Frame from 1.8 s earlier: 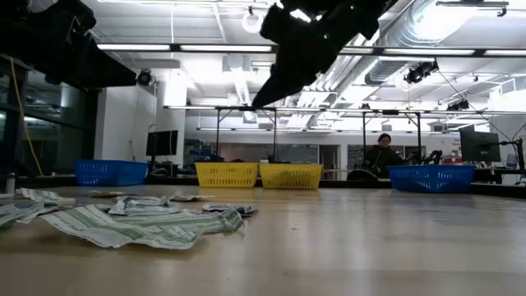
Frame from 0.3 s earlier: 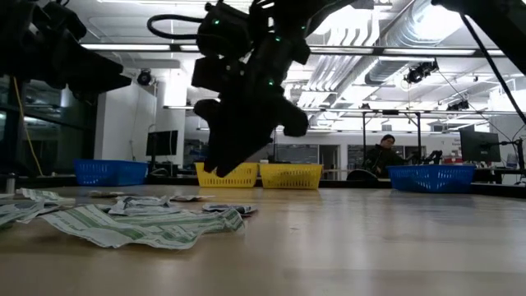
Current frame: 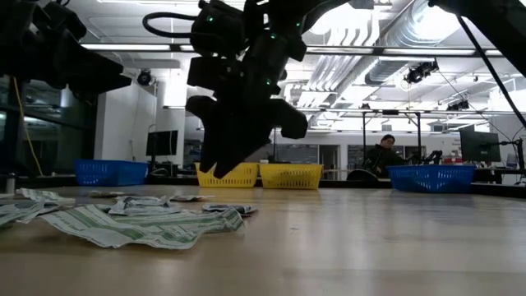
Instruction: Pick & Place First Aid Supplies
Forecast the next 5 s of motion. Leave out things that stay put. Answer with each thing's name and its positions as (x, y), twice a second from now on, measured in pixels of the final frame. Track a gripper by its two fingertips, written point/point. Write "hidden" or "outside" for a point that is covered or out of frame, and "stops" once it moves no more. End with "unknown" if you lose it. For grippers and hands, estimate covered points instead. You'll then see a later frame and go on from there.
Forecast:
small white sachet: (191, 198) (191, 198) (189, 197) (190, 197) (205, 196) (242, 176) (315, 166) (375, 161) (407, 161) hidden hidden
robot's right gripper: (217, 174)/(205, 169) (206, 185)/(193, 179) (209, 201)/(196, 195) (214, 211)/(211, 210) (220, 209)/(220, 209) (255, 175)/(255, 175) (320, 164)/(320, 164) (380, 161)/(380, 161) (414, 159)/(414, 159) (423, 160)/(424, 160) (413, 160)/(418, 157)

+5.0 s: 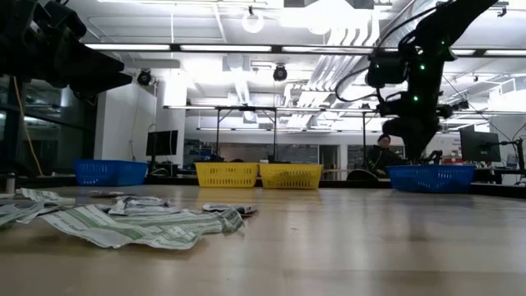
grey foil sachet: (229, 209) (229, 209) (229, 209) (229, 209) (229, 209) (228, 209) (228, 207) (227, 203) (274, 184) (325, 160) (365, 157)
robot's right gripper: (413, 160)/(418, 157) (358, 142)/(359, 143) (294, 160)/(290, 163) (265, 175)/(257, 173) (244, 191)/(238, 187) (248, 202)/(243, 198) (248, 215)/(243, 213) (253, 217)/(253, 217) (273, 195)/(273, 195) (342, 152)/(342, 152) (379, 155)/(379, 155)

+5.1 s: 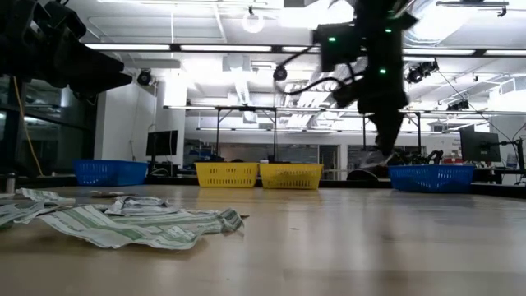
grey foil sachet: (376, 160) (428, 140) (433, 159) hidden hidden hidden hidden hidden hidden hidden hidden
robot's right gripper: (389, 154)/(389, 154) (440, 139)/(440, 139) (445, 158)/(445, 158) (441, 161)/(451, 159) (373, 127)/(381, 130) (318, 96)/(322, 102) (278, 135)/(280, 139) (205, 149)/(213, 158) (171, 192)/(185, 197) (166, 188)/(182, 193) (164, 194)/(181, 198)

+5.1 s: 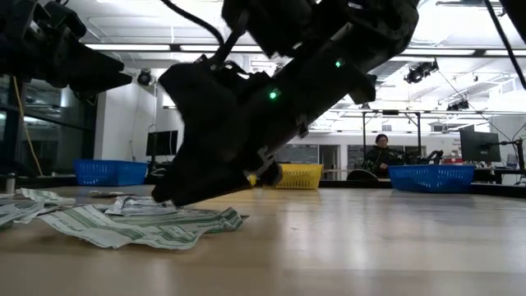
green-striped bandage strip: (176, 221) (174, 221) (174, 221) (174, 221) (174, 221) (173, 221) (166, 223) (146, 227) (152, 234) (194, 205) (214, 139)
wide green-striped bandage packet: (120, 229) (116, 230) (116, 230) (116, 230) (116, 230) (115, 231) (106, 233) (74, 237) (74, 231) (103, 233) (105, 234)
crumpled white packet: (142, 209) (128, 211) stops
robot's right gripper: (158, 196)/(175, 200) (135, 199)/(153, 204) (154, 200)/(167, 199) (256, 188)/(272, 193) (232, 206)/(257, 219) (206, 212)/(235, 230) (212, 219)/(239, 236) (208, 247)/(222, 254) (211, 244)/(211, 244) (232, 162)/(232, 162) (238, 95)/(238, 95)

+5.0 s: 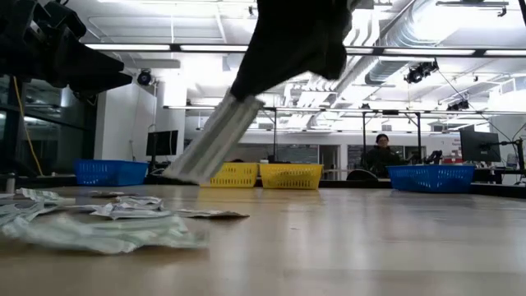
green-striped bandage strip: (214, 139) (262, 123) (293, 126) (311, 126) (298, 144) (284, 155) (284, 161) hidden hidden hidden hidden
robot's right gripper: (238, 95)/(238, 95) (274, 80)/(274, 80) (311, 113)/(311, 113) (316, 112)/(316, 112) (307, 133)/(307, 133) (294, 146)/(294, 146) (289, 148)/(294, 149) (296, 140)/(308, 140) (275, 135)/(279, 135) (266, 136)/(259, 137) (287, 180)/(265, 166)

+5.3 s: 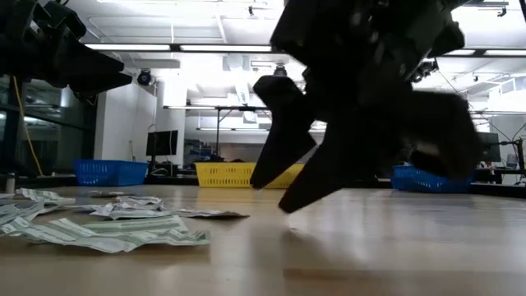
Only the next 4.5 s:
flat white wipe packet: (212, 215) (211, 214) (210, 214) (209, 213) (207, 212) (209, 210) (212, 198) (225, 146) (219, 132) (231, 143)
robot's right gripper: (282, 205)/(255, 184) (245, 223)/(223, 195) (241, 254)/(217, 219) (251, 252)/(229, 220) (250, 247)/(239, 231) (249, 244)/(248, 244) (247, 211)/(247, 211) (242, 143)/(242, 143) (231, 133)/(231, 133) (238, 142)/(238, 142)

